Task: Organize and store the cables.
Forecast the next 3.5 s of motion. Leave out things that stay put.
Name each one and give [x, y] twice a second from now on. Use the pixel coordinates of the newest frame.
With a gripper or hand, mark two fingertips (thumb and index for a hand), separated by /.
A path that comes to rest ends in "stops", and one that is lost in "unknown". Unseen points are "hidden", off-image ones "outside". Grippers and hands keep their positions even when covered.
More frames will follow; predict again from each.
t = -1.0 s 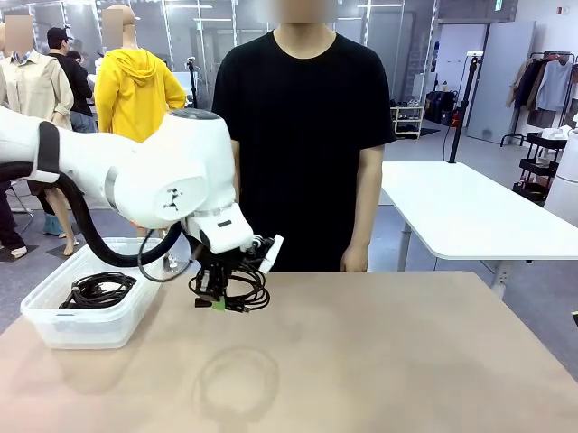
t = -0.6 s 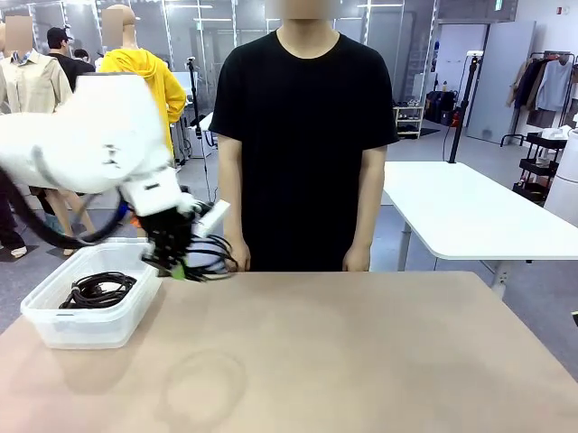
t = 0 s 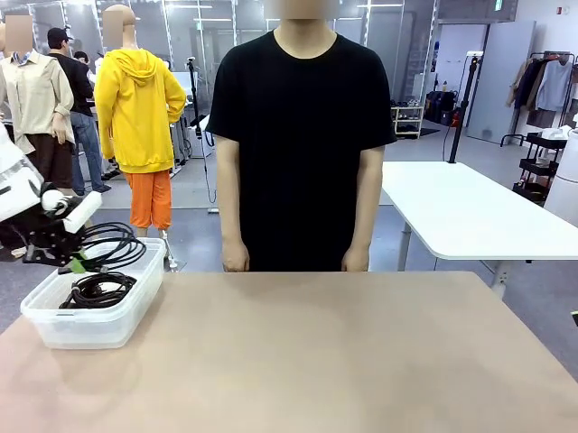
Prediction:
coiled black cable: [105, 248] [103, 266] [101, 283] stops
hand on the left: [246, 272]/[238, 278] [235, 273]/[228, 278] [224, 273]/[217, 279] [217, 274]/[210, 279] [212, 274]/[204, 280] [209, 274]/[202, 281] stops
hand on the right: [343, 273]/[350, 280] [334, 273]/[341, 280] [324, 273]/[332, 280] [318, 273]/[325, 279] [312, 272]/[319, 277] [309, 271]/[316, 276] stops
robot's left gripper: [79, 271]/[83, 266] [72, 287]/[75, 281] [77, 305]/[90, 284] [79, 301]/[93, 276] [77, 300]/[93, 269] stops

